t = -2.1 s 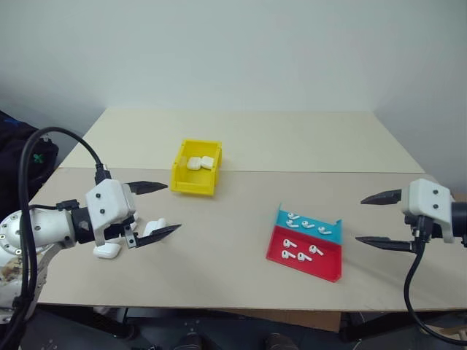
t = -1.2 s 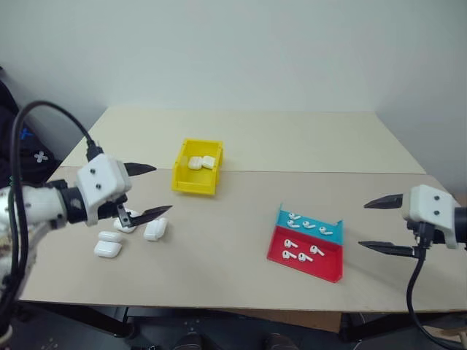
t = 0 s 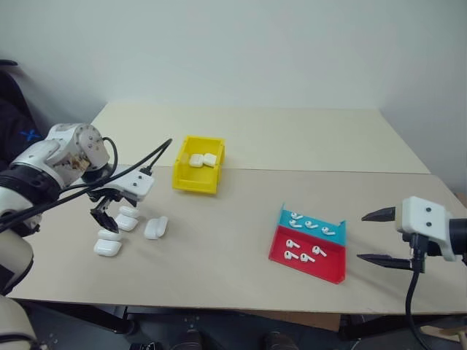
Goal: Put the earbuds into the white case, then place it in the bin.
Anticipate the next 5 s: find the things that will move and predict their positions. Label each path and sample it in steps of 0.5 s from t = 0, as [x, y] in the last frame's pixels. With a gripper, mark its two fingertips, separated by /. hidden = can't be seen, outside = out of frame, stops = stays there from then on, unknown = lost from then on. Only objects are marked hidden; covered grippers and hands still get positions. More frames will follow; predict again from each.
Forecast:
white earbud case: [155, 229] [155, 229] [155, 229] [155, 229] [155, 227] [162, 225] [165, 225] [164, 226] [161, 227] [156, 229] [156, 229]
left gripper: [136, 206]/[118, 233] [148, 214]/[133, 240] [159, 216]/[144, 242] [162, 217]/[148, 242] [159, 216]/[148, 239] [153, 216]/[145, 234] [153, 214]/[153, 233] [156, 211]/[164, 234] [153, 217]/[159, 243] [147, 223]/[152, 251] [140, 219]/[147, 246]

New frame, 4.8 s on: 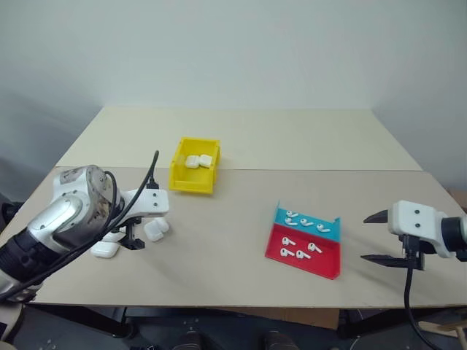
white earbud case: [156, 229] [156, 228] [156, 228] [157, 227] [157, 221] [177, 194] [226, 203] [230, 225] [227, 244] [228, 248] [228, 250]
left gripper: [139, 219]/[144, 246] [143, 219]/[150, 245] [147, 218]/[155, 244] [149, 218]/[159, 243] [150, 214]/[159, 236] [171, 186]/[184, 209] [222, 193]/[239, 219] [226, 213]/[242, 242] [224, 230]/[238, 261] [225, 233]/[238, 266] [225, 236]/[238, 268]
right gripper: [363, 222]/[360, 257] [364, 221]/[360, 256] [364, 221]/[360, 255] [364, 220]/[360, 255] [363, 220]/[360, 254] [360, 215]/[356, 250] [344, 209]/[342, 244] [313, 222]/[313, 255] [301, 238]/[299, 260] [303, 244]/[298, 260] [303, 246]/[298, 260]

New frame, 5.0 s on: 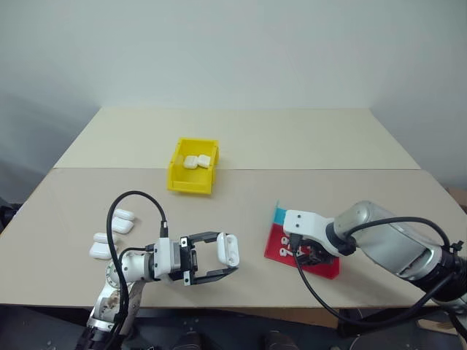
white earbud case: [228, 250] [228, 250] [228, 250] [230, 230] [238, 209] [243, 204] [244, 206] [244, 207] [243, 207] [220, 238] [233, 237]
white earbud: [304, 257] [304, 257] hidden [303, 196] [300, 159] [279, 152] [258, 178] [250, 193] [248, 198] [224, 229] [236, 228]
left gripper: [225, 236]/[238, 268] [225, 236]/[238, 268] [226, 235]/[238, 267] [226, 216]/[242, 248] [233, 195]/[252, 231] [238, 190]/[258, 230] [239, 191]/[259, 232] [239, 193]/[259, 233] [238, 194]/[257, 232] [218, 224]/[230, 257] [230, 224]/[242, 256]
right gripper: [303, 246]/[298, 260] [302, 248]/[298, 258] [301, 250]/[298, 257] [302, 214]/[298, 222] [297, 150]/[294, 162] [274, 142]/[274, 158] [252, 169]/[253, 185] [246, 182]/[247, 201] [248, 182]/[249, 207] [296, 182]/[295, 198] [320, 206]/[317, 217]

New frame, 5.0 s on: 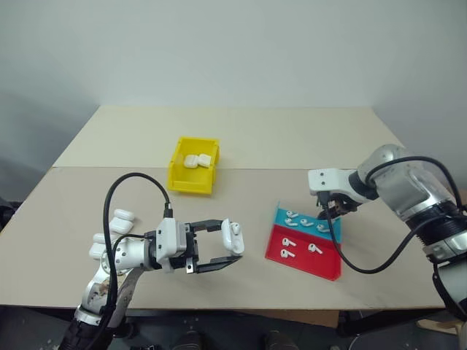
white earbud case: [233, 237] [235, 236] [236, 234] [235, 235] [235, 236] [238, 221] [251, 190] [256, 186] [262, 183] stops
white earbud: [236, 228] [238, 226] [239, 225] [238, 226] [238, 227] [241, 212] [254, 180] [260, 177] [266, 174] stops
white earbud: [323, 230] [323, 230] [323, 230] [323, 230] [323, 230] [320, 201] [314, 151] [293, 166] [271, 181] [270, 183] [269, 186]
left gripper: [230, 224]/[242, 256] [232, 222]/[246, 254] [233, 221]/[246, 252] [232, 221]/[246, 253] [232, 222]/[245, 254] [235, 209]/[250, 241] [245, 178]/[264, 212] [250, 175]/[270, 209] [256, 172]/[276, 206] stops
right gripper: [320, 206]/[317, 217] [321, 218]/[319, 229] [321, 222]/[319, 232] [321, 223]/[319, 231] [320, 224]/[319, 230] [320, 197]/[317, 205] [315, 145]/[308, 156] [294, 160]/[287, 171] [273, 174]/[266, 185] [281, 168]/[276, 182] [291, 161]/[289, 178]

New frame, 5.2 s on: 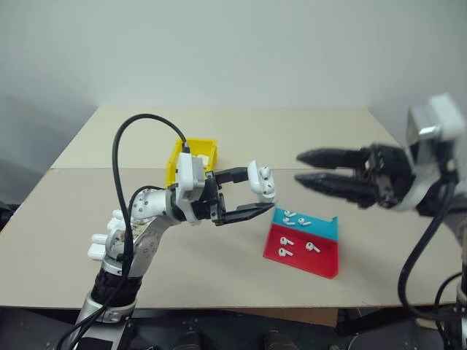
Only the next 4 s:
white earbud case: [262, 182] [269, 183] [274, 186] [275, 187] hidden hidden [206, 171] [204, 175] [204, 175]
white earbud: [265, 173] [272, 175] [277, 177] hidden hidden hidden hidden hidden hidden
white earbud: [269, 187] [275, 188] [280, 190] hidden hidden hidden hidden hidden hidden
left gripper: [257, 171]/[276, 204] [264, 173]/[281, 204] [269, 174]/[285, 206] [269, 174]/[283, 205] [229, 163]/[246, 179] [195, 153]/[215, 156] [190, 149]/[215, 158] [178, 167]/[200, 197] [142, 227]/[159, 262]
right gripper: [296, 157]/[294, 176] [265, 156]/[264, 159] [251, 170]/[251, 174] [264, 171]/[264, 174] [287, 168]/[288, 171] [306, 170]/[307, 173] [305, 181]/[306, 184] [322, 213]/[322, 216] [347, 227]/[347, 230]

